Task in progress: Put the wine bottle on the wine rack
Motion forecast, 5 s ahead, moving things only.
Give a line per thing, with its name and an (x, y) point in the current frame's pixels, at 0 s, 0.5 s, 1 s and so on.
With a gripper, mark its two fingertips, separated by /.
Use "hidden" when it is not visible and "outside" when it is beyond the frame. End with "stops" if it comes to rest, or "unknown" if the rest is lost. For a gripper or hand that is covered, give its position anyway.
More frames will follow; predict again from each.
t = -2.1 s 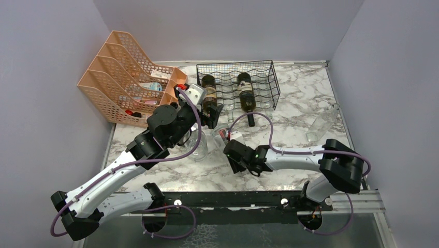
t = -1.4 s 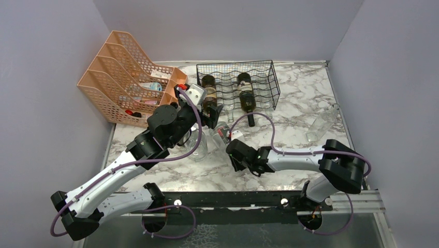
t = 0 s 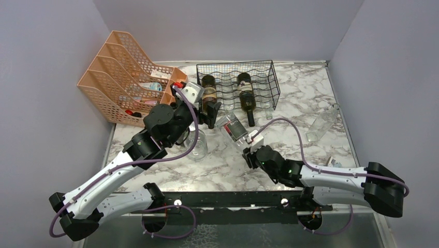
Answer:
clear bottle with dark label: (235, 132) (226, 105) (210, 82) (208, 79) stops
robot's left gripper: (198, 89)/(220, 102) (189, 86)/(214, 98) (166, 81)/(194, 89) (163, 82)/(191, 90) (164, 84)/(191, 92) (164, 84)/(191, 92) (164, 84)/(191, 92) (164, 84)/(191, 92) (141, 77)/(172, 85) (136, 78)/(167, 85) (136, 79)/(167, 86)
robot's right gripper: (243, 153)/(248, 149) (228, 126)/(234, 123) (212, 102)/(219, 101) (208, 97)/(214, 97) (204, 94)/(211, 94) (196, 89)/(209, 91) (197, 91)/(211, 93) (203, 85)/(219, 85) (188, 103)/(199, 92) (169, 115)/(178, 102) (170, 111)/(173, 106)

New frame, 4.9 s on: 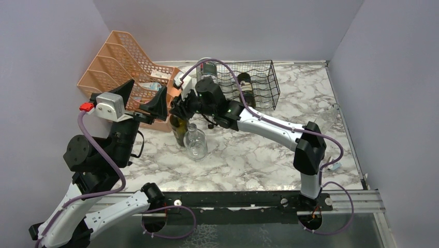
olive green wine bottle: (180, 129) (186, 121) (194, 115) (212, 113) (243, 125) (252, 133) (249, 134) (248, 134) (249, 129) (249, 119) (247, 115)
robot's left gripper: (135, 79)/(166, 86) (137, 79)/(167, 86) (138, 79)/(169, 86) (159, 86)/(186, 94) (209, 106)/(228, 121) (235, 124)/(245, 143) (247, 132)/(252, 153) (250, 133)/(253, 152) (249, 124)/(253, 142) (249, 103)/(249, 119) (254, 104)/(250, 116)
robot's right gripper: (169, 112)/(173, 107) (171, 109)/(175, 104) (186, 100)/(191, 95) (209, 95)/(215, 91) (245, 104)/(251, 101) (256, 111)/(263, 108) (252, 114)/(257, 110) (254, 117)/(258, 113) (268, 117)/(283, 106) (262, 128)/(279, 119) (263, 144)/(276, 137)

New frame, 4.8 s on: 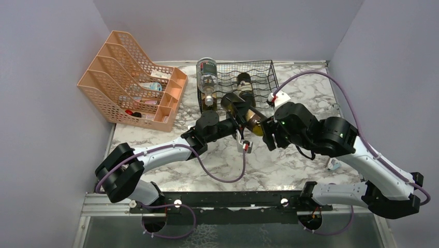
olive green wine bottle: (247, 115) (247, 114) (246, 113) (263, 97) (254, 95) (240, 88) (233, 85) (228, 83) stops
robot's left gripper: (252, 103)/(249, 116) (254, 104)/(251, 115) (254, 103)/(250, 115) (251, 96)/(249, 110) (205, 65)/(228, 79) (193, 76)/(219, 84) (187, 83)/(213, 90) (187, 84)/(213, 92) (189, 86)/(214, 94) (188, 86)/(213, 94) (194, 87)/(218, 98)
robot's right gripper: (264, 138)/(279, 130) (261, 145)/(269, 141) (261, 144)/(267, 141) (269, 131)/(276, 129) (259, 128)/(266, 127) (242, 118)/(248, 117) (229, 110)/(235, 110) (228, 109)/(233, 109) (222, 102)/(233, 103) (225, 98)/(240, 98) (268, 89)/(287, 90)

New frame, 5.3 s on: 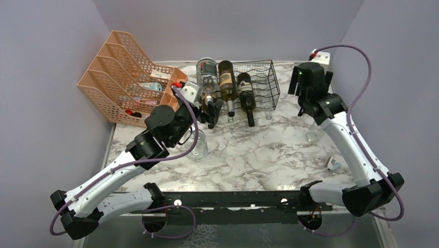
slim clear glass bottle: (322, 124) (322, 124) (322, 124) (318, 122) (301, 121) (280, 125) (272, 125) (269, 124) (266, 122) (263, 120) (257, 118)
robot's left gripper: (200, 89)/(223, 101) (211, 89)/(231, 104) (214, 90)/(234, 105) (220, 91)/(240, 106) (237, 95)/(253, 112) (249, 113)/(260, 131) (255, 120)/(263, 138) (258, 122)/(264, 141) (259, 125)/(263, 137) (251, 113)/(254, 127) (249, 107)/(249, 119)
robot's right gripper: (297, 84)/(317, 88) (337, 78)/(356, 88) (330, 102)/(341, 109) (331, 105)/(337, 109) (315, 98)/(321, 101) (290, 105)/(295, 105) (281, 105)/(284, 104) (277, 107)/(279, 105) (276, 107)/(279, 105) (276, 109)/(287, 102) (267, 117)/(277, 108)

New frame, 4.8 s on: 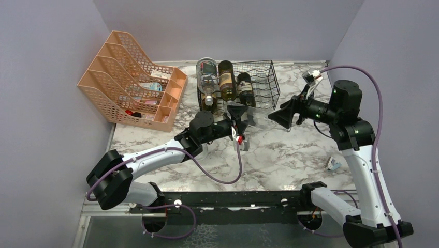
slim clear glass bottle: (259, 117) (254, 119) (254, 119) (257, 115) (260, 111) (263, 99) (255, 87) (248, 82) stops
robot's left gripper: (249, 107)/(250, 120) (253, 109)/(251, 119) (253, 112)/(251, 121) (255, 111)/(251, 121) (252, 105)/(248, 123) (230, 87)/(243, 108) (220, 88)/(240, 102) (205, 89)/(227, 103) (201, 92)/(223, 106) (201, 93)/(223, 106) (194, 88)/(218, 100)
robot's right gripper: (269, 115)/(280, 106) (262, 122)/(271, 113) (257, 129)/(265, 121) (256, 130)/(263, 123) (258, 127)/(266, 121) (264, 110)/(275, 108) (251, 94)/(262, 94) (245, 86)/(255, 87) (242, 87)/(252, 88) (243, 81)/(256, 82) (234, 106)/(246, 101)

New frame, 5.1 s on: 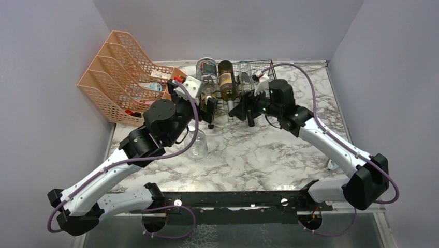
wide clear bottle with silver cap: (195, 143) (195, 143) (195, 143) (197, 143) (203, 143) (209, 142) (214, 148) (215, 150) (213, 152) (209, 152) (206, 153)
robot's left gripper: (193, 87)/(217, 99) (163, 79)/(191, 85) (162, 79)/(189, 84) (168, 80)/(195, 85) (176, 81)/(203, 88) (197, 86)/(221, 95) (192, 100)/(214, 107) (190, 125)/(209, 128) (194, 133)/(212, 136) (196, 135)/(213, 138) (197, 135)/(212, 137)
robot's right gripper: (231, 112)/(242, 106) (199, 140)/(208, 128) (187, 134)/(194, 125) (190, 132)/(194, 126) (206, 135)/(211, 130) (219, 142)/(224, 138) (234, 165)/(239, 161) (235, 172)/(240, 168) (231, 172)/(236, 168) (224, 171)/(230, 164) (222, 169)/(227, 163)

